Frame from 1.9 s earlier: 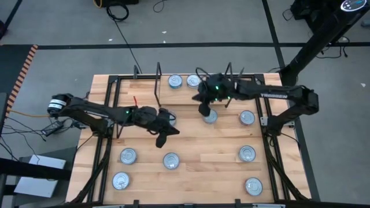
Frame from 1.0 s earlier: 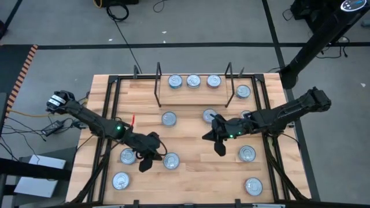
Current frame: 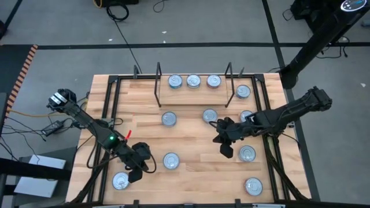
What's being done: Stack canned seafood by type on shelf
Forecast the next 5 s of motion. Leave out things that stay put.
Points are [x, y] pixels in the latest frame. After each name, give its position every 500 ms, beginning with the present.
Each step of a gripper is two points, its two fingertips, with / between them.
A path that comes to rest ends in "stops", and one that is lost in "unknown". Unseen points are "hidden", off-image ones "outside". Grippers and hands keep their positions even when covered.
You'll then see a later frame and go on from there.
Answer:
robot's left gripper: [148, 170]/[148, 170] [149, 170]/[149, 170] [151, 168]/[151, 168] [150, 168]/[150, 168] [151, 167]/[151, 167] [150, 168]/[150, 168] [158, 164]/[158, 164] [169, 159]/[169, 159] [169, 151]/[169, 151] [173, 144]/[173, 144] [174, 133]/[174, 133]
robot's right gripper: [213, 141]/[213, 141] [214, 127]/[214, 127] [213, 114]/[213, 113] [213, 117]/[213, 117] [211, 121]/[211, 120] [212, 133]/[212, 133] [212, 145]/[212, 145] [214, 150]/[214, 149] [208, 148]/[208, 148] [199, 146]/[199, 145] [210, 138]/[210, 138]

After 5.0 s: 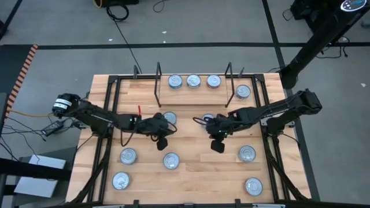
blue-labelled seafood can: [247, 154] [247, 154] [247, 154] [247, 154] [247, 154] [247, 154] [247, 154] [247, 154] [245, 154] [236, 155] [236, 155]
robot's left gripper: [174, 133]/[174, 133] [166, 124]/[167, 125] [170, 129]/[170, 129] [174, 130]/[174, 130] [174, 135]/[174, 135] stops
robot's right gripper: [210, 138]/[210, 138] [209, 136]/[209, 136] [221, 134]/[221, 133] [235, 134]/[235, 134] [247, 150]/[248, 150] [247, 152]/[247, 152] [235, 157]/[235, 157] [252, 151]/[252, 151] [243, 156]/[243, 156] [239, 155]/[239, 155] [246, 159]/[246, 159]

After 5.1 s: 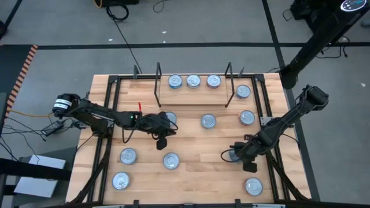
blue-labelled seafood can: [236, 155] [236, 155] [236, 155] [228, 153] [220, 151] [218, 151] [212, 151] [210, 151] [205, 150] [204, 149] [202, 148]
robot's left gripper: [176, 134]/[176, 134] [191, 133]/[191, 133] [195, 134]/[195, 134] [197, 133]/[197, 133] [198, 134]/[198, 134] [198, 133]/[198, 133] [198, 133]/[198, 134] [198, 136]/[198, 136] [205, 138]/[205, 138] stops
robot's right gripper: [244, 159]/[244, 159] [239, 156]/[239, 155] [245, 158]/[245, 158] [237, 156]/[237, 156] [222, 153]/[222, 153] [230, 148]/[230, 148] [223, 151]/[223, 151] [220, 154]/[220, 153] [212, 156]/[212, 156] [213, 156]/[213, 156] [208, 154]/[208, 154]

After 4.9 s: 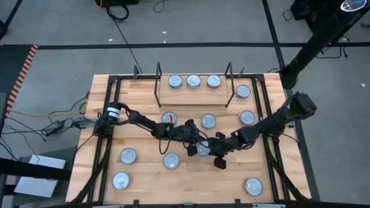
robot's left gripper: [203, 139]/[203, 140] [202, 141]/[202, 141] [200, 146]/[200, 146] [197, 143]/[197, 143] [189, 138]/[189, 138] [184, 144]/[185, 149] [185, 145]/[188, 153] [193, 147]/[197, 156] [191, 144]/[197, 156] [193, 146]/[199, 157] [194, 148]/[198, 156]
robot's right gripper: [209, 154]/[209, 154] [204, 151]/[204, 151] [201, 145]/[201, 145] [201, 146]/[201, 146] [206, 142]/[206, 141] [210, 145]/[210, 145] [220, 143]/[220, 143] stops

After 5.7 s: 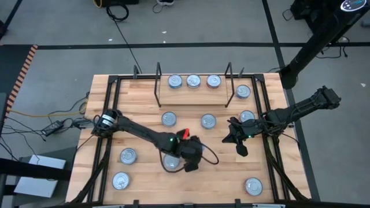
robot's left gripper: [194, 146]/[195, 151] [179, 115]/[181, 120] [175, 98]/[177, 102] [173, 96]/[175, 100] [173, 96]/[175, 100] [175, 99]/[176, 102] [176, 100]/[176, 100] [177, 97]/[177, 97] [180, 99]/[180, 99] [181, 101]/[181, 101] [175, 97]/[175, 97]
robot's right gripper: [223, 142]/[223, 142] [222, 140]/[222, 140] [222, 137]/[222, 136] [222, 134]/[222, 134] [222, 134]/[222, 133] [222, 134]/[222, 134] [223, 134]/[223, 134] [223, 132]/[223, 132] [223, 131]/[223, 131] [221, 129]/[221, 129] [219, 128]/[219, 128]

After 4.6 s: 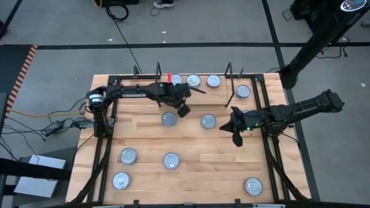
robot's left gripper: [180, 101]/[180, 101] [175, 96]/[175, 96] [174, 94]/[174, 94] [175, 95]/[175, 95] [176, 94]/[176, 94] [180, 93]/[180, 93] [177, 94]/[177, 94] [179, 90]/[179, 90] [196, 101]/[196, 101] [200, 121]/[200, 121] [192, 127]/[192, 127]
robot's right gripper: [220, 129]/[220, 129] [219, 128]/[219, 128] [218, 127]/[218, 127] [218, 127]/[218, 126] [218, 126]/[218, 126] [218, 126]/[218, 126] [218, 126]/[218, 126] [217, 125]/[217, 125] [217, 126]/[217, 125] [210, 122]/[210, 122] [199, 132]/[199, 131]

